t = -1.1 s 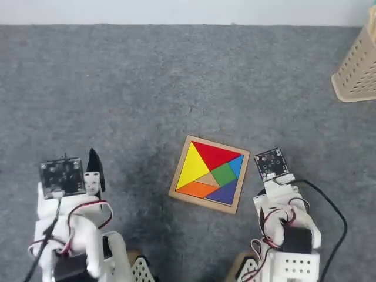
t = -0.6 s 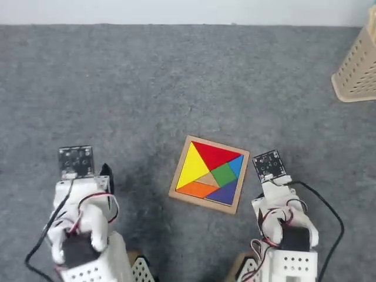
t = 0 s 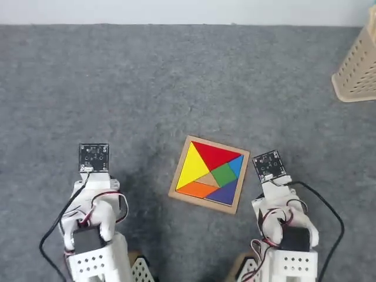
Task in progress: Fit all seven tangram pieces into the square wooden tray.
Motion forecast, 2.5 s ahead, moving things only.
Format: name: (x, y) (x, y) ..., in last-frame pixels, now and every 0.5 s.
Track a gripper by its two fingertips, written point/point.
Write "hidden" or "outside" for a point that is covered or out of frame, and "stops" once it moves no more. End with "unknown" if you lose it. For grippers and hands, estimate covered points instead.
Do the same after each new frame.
left gripper: (98, 175)/(108, 175) (111, 175)/(118, 176) (126, 176)/(131, 177) (136, 179)/(140, 180) stops

